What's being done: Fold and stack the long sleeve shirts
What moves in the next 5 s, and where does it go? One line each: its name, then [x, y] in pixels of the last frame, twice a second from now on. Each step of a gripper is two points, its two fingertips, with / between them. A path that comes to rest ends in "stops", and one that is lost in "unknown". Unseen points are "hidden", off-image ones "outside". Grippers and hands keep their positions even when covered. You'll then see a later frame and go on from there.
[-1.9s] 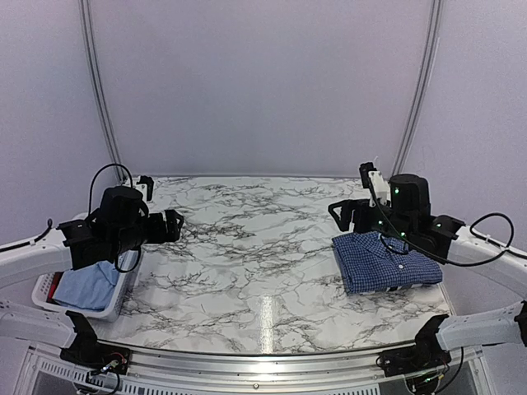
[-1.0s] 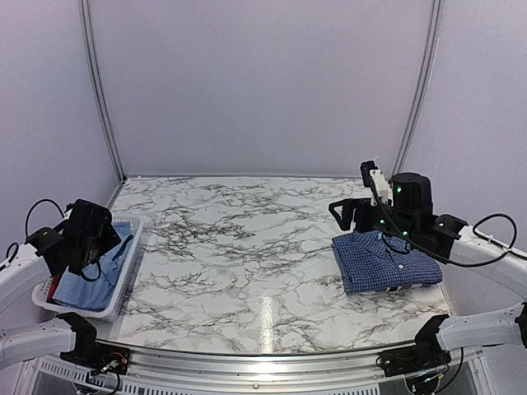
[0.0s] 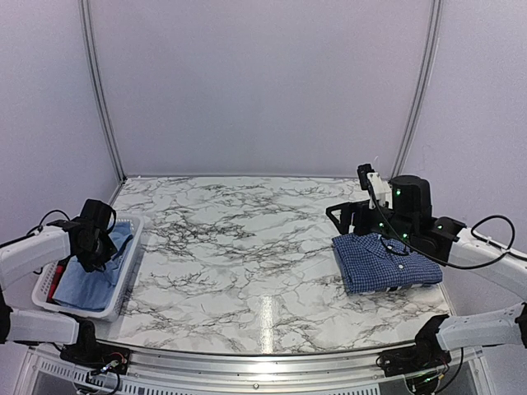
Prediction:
light blue long sleeve shirt: [93, 272] [94, 263] [120, 213] [190, 211] [265, 202] [268, 290] stops
robot's left gripper: [101, 256]/[101, 256] [92, 214]/[92, 214] [85, 129]/[85, 129] [170, 71]/[170, 71] [210, 45]/[210, 45] [209, 192]/[224, 181] [185, 173]/[210, 161] [186, 252]/[200, 247] [200, 259]/[209, 255] [208, 257]/[210, 256] [208, 255]/[208, 255]
robot's right gripper: [326, 211]/[352, 207] [320, 215]/[346, 210] [307, 211]/[332, 204] [305, 200]/[331, 193] [308, 191]/[334, 186] [303, 209]/[331, 205] [296, 239]/[322, 235] [290, 253]/[312, 250] [289, 235]/[305, 237] [283, 228]/[296, 229] [285, 235]/[290, 235]

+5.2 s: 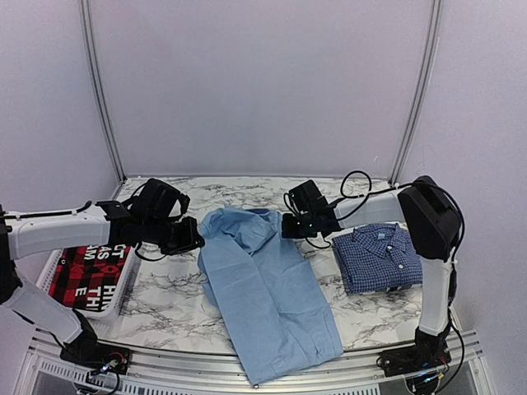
light blue long sleeve shirt: [267, 291] [257, 266] [233, 217] [221, 188] [241, 259] stops
robot's left gripper: [203, 243]/[203, 243] [182, 211]/[182, 211] [154, 142]/[154, 142] [131, 111]/[131, 111] [186, 189]/[199, 187] [168, 204]/[194, 200] [151, 262]/[172, 260] [141, 293]/[161, 289] [138, 309]/[159, 299] [143, 319]/[163, 309] [155, 311]/[156, 310]
robot's right gripper: [287, 230]/[287, 230] [307, 196]/[307, 196] [321, 149]/[321, 149] [331, 85]/[331, 85] [294, 164]/[295, 164] [284, 178]/[309, 174] [274, 230]/[297, 221] [271, 248]/[292, 238] [267, 247]/[288, 238] stops

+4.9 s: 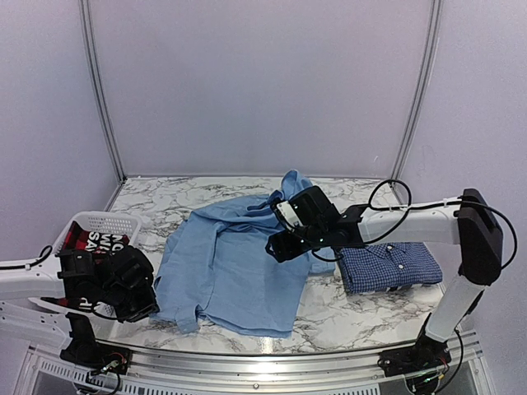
light blue long sleeve shirt: [242, 262] [243, 260] [242, 254] [237, 248] [238, 248] [237, 247] [239, 254] [248, 259] [251, 263] stops
robot's left gripper: [153, 312]/[158, 309] [163, 282]/[163, 282] [150, 183]/[150, 183] [142, 135]/[142, 135] [142, 130]/[142, 130] [143, 123]/[143, 123] [149, 137]/[151, 136] [145, 145]/[166, 137] [164, 172]/[185, 167] [200, 244]/[217, 243] [181, 286]/[196, 284]
robot's right gripper: [267, 249]/[287, 241] [264, 259]/[284, 249] [263, 263]/[283, 253] [256, 269]/[275, 258] [235, 268]/[254, 256] [231, 281]/[250, 267] [234, 283]/[253, 269] [249, 292]/[268, 278] [250, 285]/[270, 272] [245, 249]/[266, 242] [245, 246]/[266, 241]

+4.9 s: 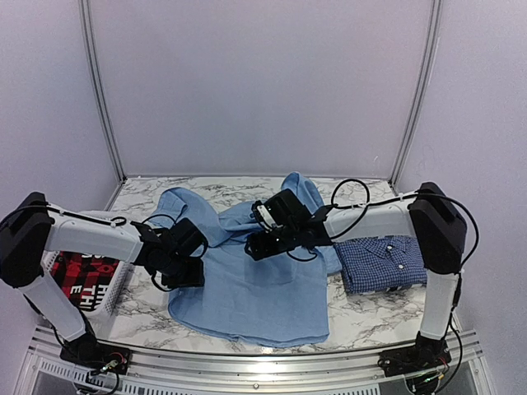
robot's left gripper: [188, 282]/[204, 281] [165, 289]/[179, 287] [185, 280]/[198, 278] [190, 289]/[203, 288] [189, 292]/[201, 290] [187, 294]/[200, 292] [187, 295]/[199, 292] [186, 295]/[199, 293] [186, 297]/[198, 295] [188, 305]/[200, 303] [184, 282]/[201, 279]
robot's right gripper: [247, 249]/[268, 243] [243, 231]/[263, 227] [251, 225]/[272, 220] [252, 230]/[275, 220] [243, 229]/[258, 219] [242, 234]/[258, 223] [237, 234]/[256, 219] [244, 233]/[252, 226] [249, 187]/[249, 187] [238, 186]/[253, 181] [241, 187]/[261, 183]

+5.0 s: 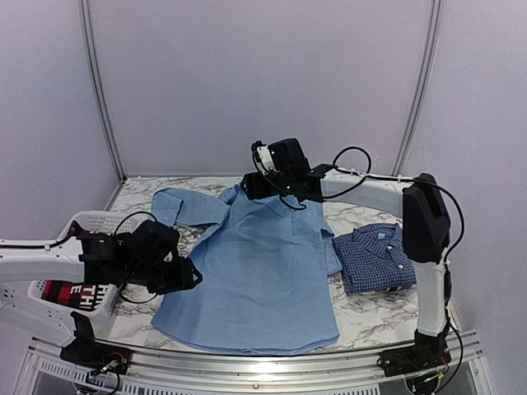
light blue long sleeve shirt: [253, 266] [253, 266] [253, 266] [252, 265] [250, 263] [241, 260] stops
robot's left gripper: [184, 282]/[201, 279] [156, 202]/[173, 196] [166, 197]/[184, 193] [171, 204]/[180, 201] [148, 181]/[148, 181] [116, 140]/[116, 140] [125, 155]/[126, 154] [146, 181]/[165, 175] [162, 188]/[189, 182] [178, 240]/[205, 232] [168, 268]/[195, 259]
robot's right gripper: [241, 187]/[261, 183] [250, 230]/[269, 225] [259, 235]/[278, 230] [260, 236]/[279, 231] [260, 239]/[279, 234] [261, 243]/[280, 238] [271, 235]/[291, 231] [298, 218]/[318, 217] [318, 230]/[336, 230] [317, 251]/[333, 250] [320, 263]/[336, 262]

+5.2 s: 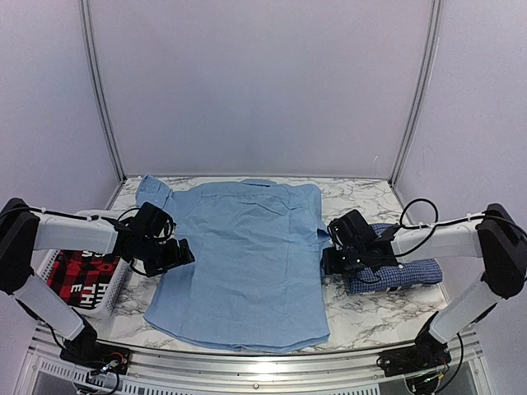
light blue long sleeve shirt: [240, 262] [232, 264] [228, 265] [228, 262] [233, 260] [237, 259] [243, 259] [242, 261] [236, 264] stops
robot's left gripper: [166, 269]/[193, 259] [157, 269]/[184, 260] [157, 270]/[184, 261] [155, 271]/[183, 262] [155, 272]/[182, 263] [159, 275]/[187, 267] [165, 280]/[194, 274] [169, 267]/[198, 261] [187, 241]/[216, 233] [193, 245]/[222, 236] [194, 248]/[222, 240]
robot's right gripper: [321, 264]/[337, 263] [320, 267]/[336, 266] [316, 272]/[319, 272] [324, 198]/[324, 198] [358, 164]/[358, 164] [386, 173]/[386, 173] [384, 175]/[385, 175] [356, 159]/[356, 159] [258, 198]/[271, 193] [281, 205]/[297, 200] [270, 252]/[282, 237]

